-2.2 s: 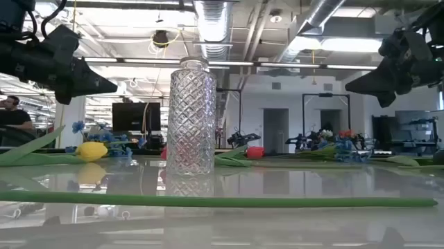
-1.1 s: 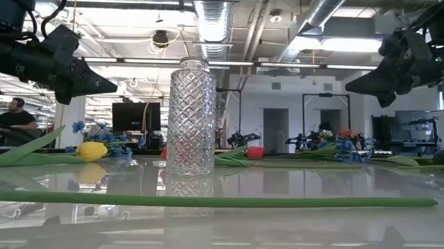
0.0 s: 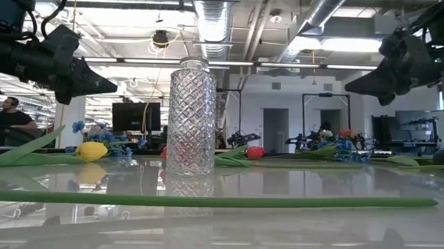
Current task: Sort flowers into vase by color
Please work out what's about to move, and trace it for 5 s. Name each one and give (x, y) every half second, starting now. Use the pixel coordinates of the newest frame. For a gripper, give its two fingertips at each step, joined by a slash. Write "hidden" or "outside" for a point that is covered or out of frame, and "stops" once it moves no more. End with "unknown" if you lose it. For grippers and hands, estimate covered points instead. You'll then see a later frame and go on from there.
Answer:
robot's left gripper: (116, 88)/(116, 88) (116, 88)/(116, 88) (116, 88)/(116, 88) (116, 87)/(116, 87) (116, 87)/(116, 87) (116, 88)/(116, 88) (121, 64)/(121, 64) (125, 57)/(125, 57) (114, 91)/(116, 89) (118, 98)/(123, 96) (118, 99)/(123, 97)
robot's right gripper: (345, 90)/(344, 91) (340, 58)/(340, 59) (327, 53)/(327, 56) (287, 50)/(289, 56) (265, 59)/(271, 68) (258, 56)/(262, 68) (275, 90)/(279, 94) (275, 111)/(281, 114) (217, 89)/(223, 95) (270, 120)/(274, 121) (282, 155)/(283, 153)

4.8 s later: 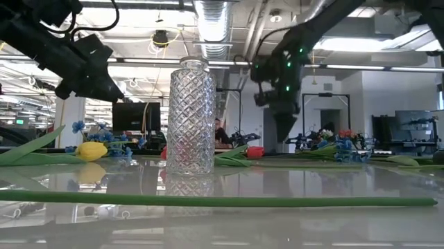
blue flower sprig: (336, 151) (336, 151) (327, 151) (317, 150) (310, 149) (310, 149) (309, 149) (309, 149) (280, 148) (273, 70) hidden
robot's left gripper: (118, 100)/(123, 97) (118, 99)/(123, 97) (118, 99)/(123, 97) (118, 100)/(123, 97) (119, 96)/(124, 95) (130, 82)/(134, 81) (138, 76)/(139, 73) (133, 88)/(133, 85) (130, 92)/(131, 88) (130, 89)/(133, 87) (130, 87)/(134, 85)
robot's right gripper: (279, 143)/(281, 141) (286, 161)/(286, 159) (301, 133)/(300, 133) (298, 133)/(294, 133) (303, 127)/(293, 122) (310, 127)/(323, 124) (294, 142)/(311, 142) (294, 160)/(311, 162) (293, 154)/(294, 154) (288, 78)/(288, 78) outside

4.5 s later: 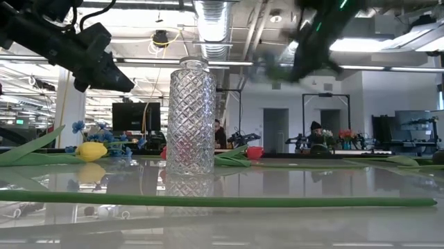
robot's left gripper: (130, 89)/(133, 87) (130, 87)/(134, 85) (135, 80)/(138, 76) (134, 86)/(138, 82) (138, 92)/(140, 86) (129, 97)/(131, 89) (127, 98)/(128, 89) (127, 98)/(129, 88) (120, 96)/(120, 85) (126, 93)/(127, 84) (140, 109)/(145, 104)
robot's right gripper: (288, 78)/(288, 78) outside outside outside outside outside outside outside outside (399, 35)/(402, 50) (315, 49)/(320, 56)

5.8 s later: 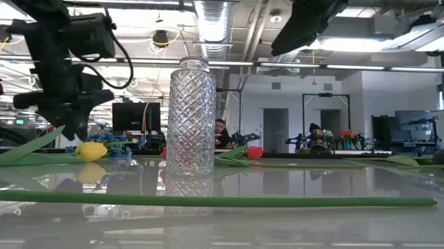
blue flower sprig: (104, 142) (105, 142) (141, 109) (181, 69) (204, 36) (225, 5) (224, 4) (221, 3) (245, 17) (234, 90) (221, 142)
robot's left gripper: (75, 140)/(84, 140) (74, 160)/(83, 160) (98, 149)/(99, 149) (183, 69)/(183, 69) (202, 7)/(202, 7) (222, 11)/(222, 11) (221, 14)/(221, 14) (220, 10)/(220, 10) (221, 18)/(220, 14) (215, 48)/(214, 43) (202, 86)/(204, 82)
robot's right gripper: (272, 48)/(272, 54) (274, 45)/(273, 52) (282, 45)/(280, 54) (276, 46)/(275, 50) (235, 14)/(237, 23) (214, 30)/(216, 39) (216, 22)/(217, 33) (214, 16)/(216, 23) (217, 24)/(217, 24) (250, 33)/(250, 33) (251, 67)/(252, 68)

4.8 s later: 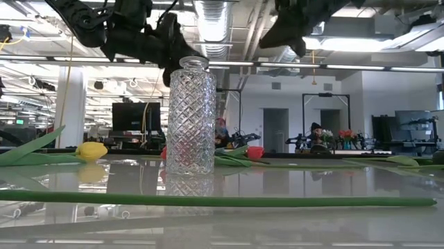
blue flower sprig: (222, 142) (221, 142) (221, 142) (220, 142) (216, 105) hidden hidden hidden hidden hidden hidden
robot's left gripper: (208, 68)/(208, 64) (197, 79)/(200, 74) (192, 85)/(196, 81) (188, 92)/(192, 89) (184, 97)/(188, 94) (185, 95)/(189, 93) (187, 94)/(190, 91) (196, 80)/(199, 74) (197, 75)/(199, 69) stops
robot's right gripper: (259, 46)/(259, 47) (234, 102)/(235, 103) (223, 141)/(230, 144) (228, 159)/(237, 161) (236, 135)/(237, 136) (291, 41)/(292, 42) outside outside outside outside outside

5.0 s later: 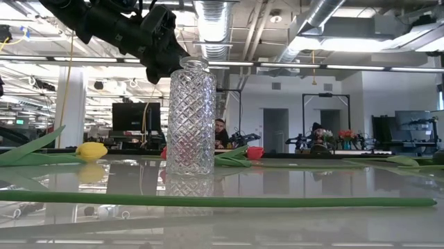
blue flower sprig: hidden hidden hidden hidden hidden hidden (267, 6) (268, 5) (257, 5) (253, 6) (251, 5)
robot's left gripper: (197, 75)/(199, 68) (197, 76)/(199, 69) (197, 75)/(198, 68) (203, 61)/(203, 53) (205, 59)/(205, 52) (240, 64)/(239, 55) (256, 69)/(256, 60) (257, 59)/(257, 49) (258, 58)/(257, 48) (258, 54)/(257, 51) (257, 50)/(257, 50)
robot's right gripper: outside outside outside outside outside (304, 10)/(305, 11) (264, 22)/(264, 23) (266, 21)/(266, 22) (254, 23)/(254, 25) (249, 25)/(249, 27) (252, 16)/(250, 22)

